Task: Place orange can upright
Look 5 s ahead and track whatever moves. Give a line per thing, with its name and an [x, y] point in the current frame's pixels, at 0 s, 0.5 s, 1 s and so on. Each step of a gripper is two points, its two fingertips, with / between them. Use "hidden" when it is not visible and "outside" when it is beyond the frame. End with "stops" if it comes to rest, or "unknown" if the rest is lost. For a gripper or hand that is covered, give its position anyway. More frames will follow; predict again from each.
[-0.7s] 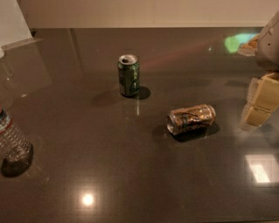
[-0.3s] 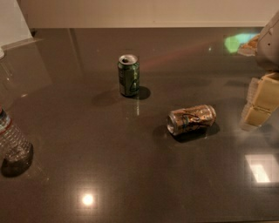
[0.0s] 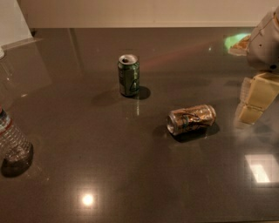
orange can: [191, 120] [192, 120] [191, 120] [191, 120] [191, 120] [191, 120] [191, 119] [190, 118] [191, 112] [191, 103] [191, 97]
robot gripper: [237, 126]/[229, 52] [227, 129]/[210, 59] [219, 134]/[195, 69] [214, 140]/[184, 79] [210, 145]/[178, 85] [209, 149]/[176, 90] [204, 144]/[177, 96] [197, 135]/[179, 104] [196, 126]/[180, 101] [198, 117]/[181, 91] [201, 109]/[180, 85]

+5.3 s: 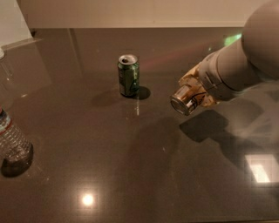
orange can: [192, 94] [190, 88] [191, 85] [193, 85] [185, 81] [176, 78] [172, 80] [174, 83] [188, 89] [193, 95] [194, 98]
robot gripper: [203, 105]/[179, 83] [199, 98]/[177, 78] [201, 95]/[176, 76] [202, 90]/[178, 79] [194, 82]/[169, 78] [186, 77]/[160, 77] [185, 77]/[157, 81] [190, 78]/[160, 84] [205, 85]/[173, 90] [210, 90]/[178, 94] [211, 93]/[179, 97]

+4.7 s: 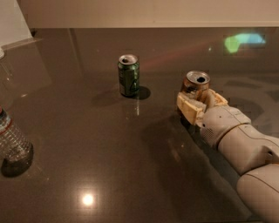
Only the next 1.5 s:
orange can: [194, 96] [195, 99] [193, 101] [191, 101]
robot gripper: [211, 91]/[178, 95] [211, 94]/[179, 98] [210, 95]/[177, 100] [208, 96]/[175, 102]

